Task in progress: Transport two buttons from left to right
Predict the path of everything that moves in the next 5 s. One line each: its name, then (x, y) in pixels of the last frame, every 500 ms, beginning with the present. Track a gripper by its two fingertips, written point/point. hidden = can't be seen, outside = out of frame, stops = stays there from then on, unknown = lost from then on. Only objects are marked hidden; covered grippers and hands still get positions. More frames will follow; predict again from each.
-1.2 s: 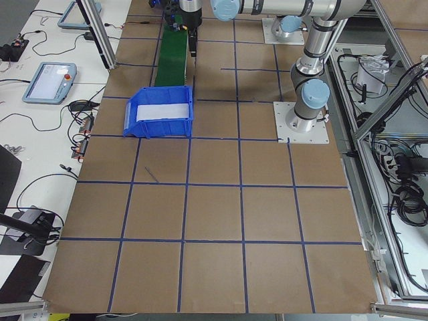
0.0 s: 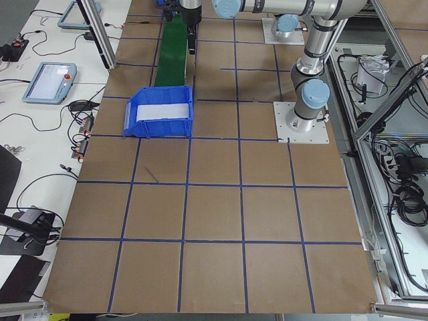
robot's right gripper: (171, 15)/(171, 12) outside outside outside outside outside outside outside outside outside outside

